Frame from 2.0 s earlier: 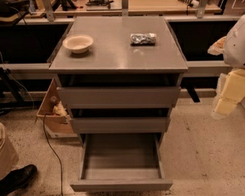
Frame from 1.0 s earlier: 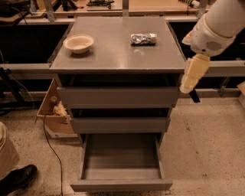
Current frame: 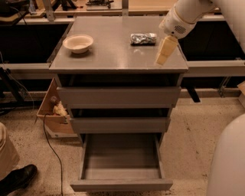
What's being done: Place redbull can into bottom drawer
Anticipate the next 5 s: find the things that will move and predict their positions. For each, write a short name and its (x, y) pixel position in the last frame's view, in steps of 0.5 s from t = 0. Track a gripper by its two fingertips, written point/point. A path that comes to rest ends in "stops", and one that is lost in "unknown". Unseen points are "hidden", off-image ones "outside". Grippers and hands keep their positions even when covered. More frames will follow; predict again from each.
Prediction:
crushed Red Bull can: (143, 39) (143, 39) (143, 39) (143, 39) (143, 39) (143, 39) (143, 39) (143, 39) (143, 39) (135, 39) (135, 38)
robot gripper with yellow fingers: (158, 65)/(158, 54) (155, 64)/(155, 54) (147, 58)/(148, 48) (140, 52)/(142, 42) (136, 48)/(139, 39) (133, 44)/(136, 36) (132, 44)/(135, 36) (132, 47)/(135, 37) (131, 47)/(134, 38) (133, 47)/(138, 39) (138, 47)/(142, 39)

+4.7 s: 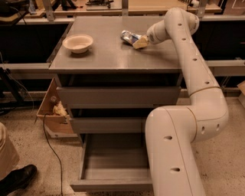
crushed Red Bull can: (133, 39) (136, 38) (140, 36) (137, 34) (133, 35) (129, 39) (122, 49) (118, 58) (118, 65) (119, 78) (124, 96)
robot gripper with yellow fingers: (134, 47)/(139, 39) (140, 47)/(144, 39) (145, 44)/(149, 37) (144, 42)/(148, 34) (142, 44)/(146, 35) (140, 48)/(144, 38) (135, 58)/(139, 48) (131, 67)/(134, 57) (131, 73)/(135, 63) (133, 85)/(137, 74) (138, 103)/(141, 90)

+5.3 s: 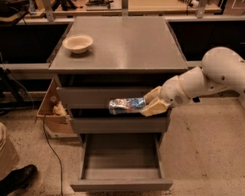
crushed Red Bull can: (127, 106) (132, 116) (136, 124) (135, 127) (132, 134) (130, 140) (128, 146) (126, 151) (126, 153) (127, 155) (128, 157)
robot gripper with yellow fingers: (141, 113)/(144, 99) (145, 123)/(148, 109) (148, 131)/(150, 118) (146, 134)/(149, 121) (142, 141)/(145, 129) (138, 147)/(142, 135) (134, 153)/(139, 142) (132, 158)/(136, 147) (132, 160)/(136, 150) (132, 162)/(137, 152) (132, 163)/(137, 154)

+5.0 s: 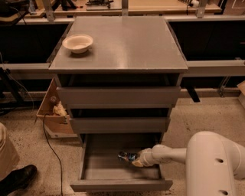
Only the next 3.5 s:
crushed Red Bull can: (128, 157) (128, 159) (128, 160) (128, 161) (129, 162) (128, 166) stops
robot gripper with yellow fingers: (132, 163)/(137, 154) (132, 165)/(137, 157) (132, 167)/(137, 158) (132, 168)/(137, 160) (133, 169)/(138, 161) (133, 173)/(141, 157) (134, 174)/(142, 154) (143, 173)/(151, 152)

